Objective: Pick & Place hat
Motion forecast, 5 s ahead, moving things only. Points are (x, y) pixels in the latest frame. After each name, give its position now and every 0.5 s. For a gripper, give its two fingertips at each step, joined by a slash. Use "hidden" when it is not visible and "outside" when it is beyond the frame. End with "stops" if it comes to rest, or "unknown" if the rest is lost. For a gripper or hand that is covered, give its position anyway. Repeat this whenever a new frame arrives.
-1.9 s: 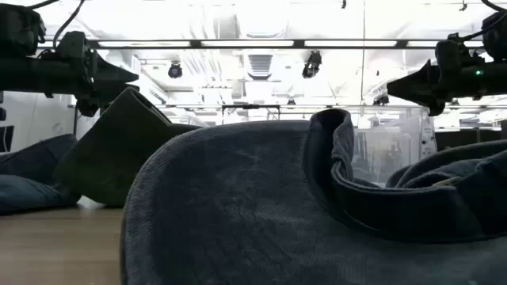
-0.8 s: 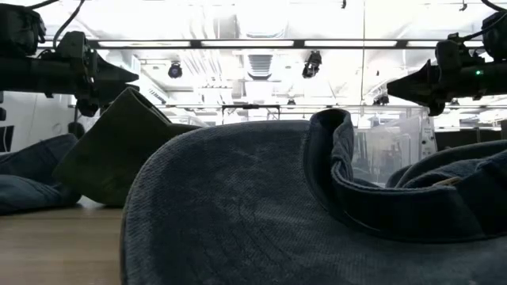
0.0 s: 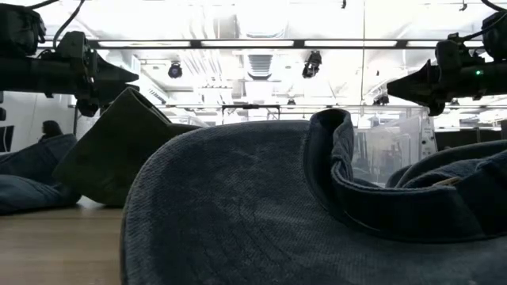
blue baseball cap: (467, 179) (467, 179) (467, 179) (467, 179) (467, 179) (467, 179) (467, 179) (467, 179) (469, 179) (466, 151) (415, 67)
robot's left gripper: (139, 94)/(139, 84) (139, 94)/(139, 84) (139, 92)/(140, 81) (140, 88)/(139, 74) stops
robot's right gripper: (387, 87)/(387, 91) (387, 85)/(387, 90) (387, 83)/(387, 88) (404, 37)/(398, 47) outside outside (432, 55)/(411, 71) (494, 170)/(450, 160) (490, 185)/(462, 174) (467, 134)/(466, 134) (409, 28)/(408, 28)

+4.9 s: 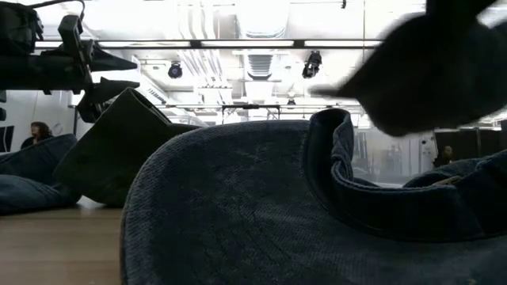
blue baseball cap: (434, 78) (337, 26) (291, 30) (260, 33) (251, 33) (249, 34) (248, 29) (241, 15) (234, 0) stops
robot's left gripper: (140, 89)/(138, 73) (139, 80)/(135, 61) (144, 70)/(139, 50) (168, 63)/(166, 43) (193, 36)/(192, 14) (202, 51)/(203, 33) (206, 37)/(206, 37) outside outside outside outside
robot's right gripper: (424, 55)/(424, 55) (345, 4)/(344, 4) (295, 22)/(295, 22) (268, 32)/(268, 32) (265, 32)/(264, 32) (260, 30)/(260, 29) (257, 22)/(257, 21) outside outside outside outside

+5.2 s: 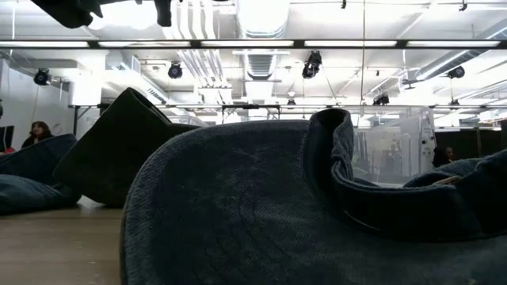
blue baseball cap: (236, 0) (236, 0) (236, 0) (238, 0) (249, 0) (286, 0) (318, 4) (333, 30) (345, 80) (348, 114) (355, 146)
clear plastic bin: (379, 146) (379, 146) (379, 146) (379, 146) (379, 146) (379, 146) (379, 146) (379, 146) (379, 146) (360, 144) (352, 145)
robot's left gripper: outside outside outside outside outside outside (216, 3)/outside (217, 6)/outside (218, 10)/outside stops
robot's right gripper: outside outside outside outside outside outside outside (362, 21)/(362, 21) (367, 65)/(367, 65) (360, 94)/(360, 94) (361, 102)/(363, 102)

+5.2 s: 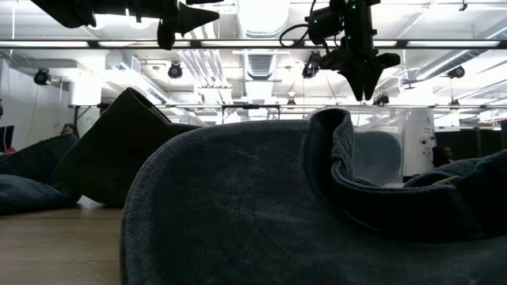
faded denim baseball cap: (341, 207) (341, 207) (341, 207) (341, 207) (341, 207) (341, 207) (341, 207) (341, 207) (342, 206) (347, 199) (337, 111)
robot's left gripper: (218, 13)/outside (223, 23)/(225, 7) (212, 47)/(211, 20) (213, 29)/outside (251, 74)/(258, 36) (258, 133)/(275, 106) (260, 129)/(278, 87) (261, 133)/(278, 94) (261, 163)/(281, 128) (277, 133)/(285, 114) (300, 83)/(301, 82)
robot's right gripper: (359, 101)/(367, 101) (363, 60)/(372, 64) (350, 10)/(355, 20) (341, 6)/(345, 17) (338, 12)/(341, 21) (341, 22)/(344, 30) stops

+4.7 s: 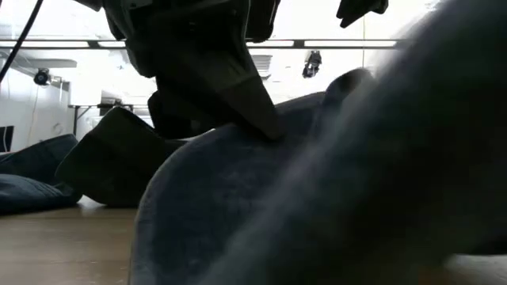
faded denim baseball cap: (356, 176) (324, 68) (293, 6) (276, 4) hidden hidden hidden hidden hidden hidden hidden
robot's left gripper: (273, 142)/(274, 139) (298, 26)/(298, 25) (255, 4)/(255, 4) outside outside outside outside outside outside outside outside
robot's right gripper: (339, 19)/(341, 28) (333, 15)/(335, 23) outside outside outside outside outside outside outside outside outside

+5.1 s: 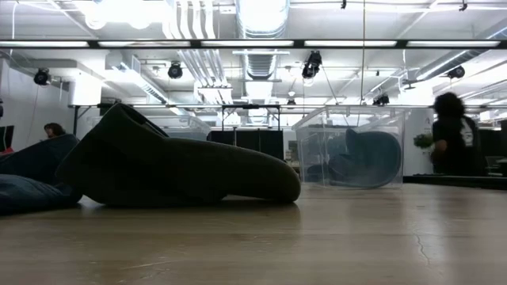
blue baseball cap: (358, 159) (358, 159) (358, 159) (357, 159) (349, 161) stops
faded denim baseball cap: hidden (323, 6) (331, 71) (331, 109) (336, 133) (339, 141) (339, 146) stops
clear plastic bin: (350, 146) (350, 146) (350, 146) (350, 146) (342, 147) stops
robot's left gripper: outside outside outside outside outside outside (224, 14)/(230, 4) (187, 60)/(188, 50) (125, 100)/(124, 92) (94, 133)/(88, 130) (77, 159)/(68, 157)
robot's right gripper: outside (353, 11)/(353, 12) (363, 66)/(363, 66) (361, 105)/(362, 105) (367, 126)/(367, 126) (364, 114)/(370, 115) (347, 58)/(356, 65) (326, 17)/(328, 30) (310, 44)/(312, 54) (305, 52)/(307, 61) (304, 49)/(306, 59)

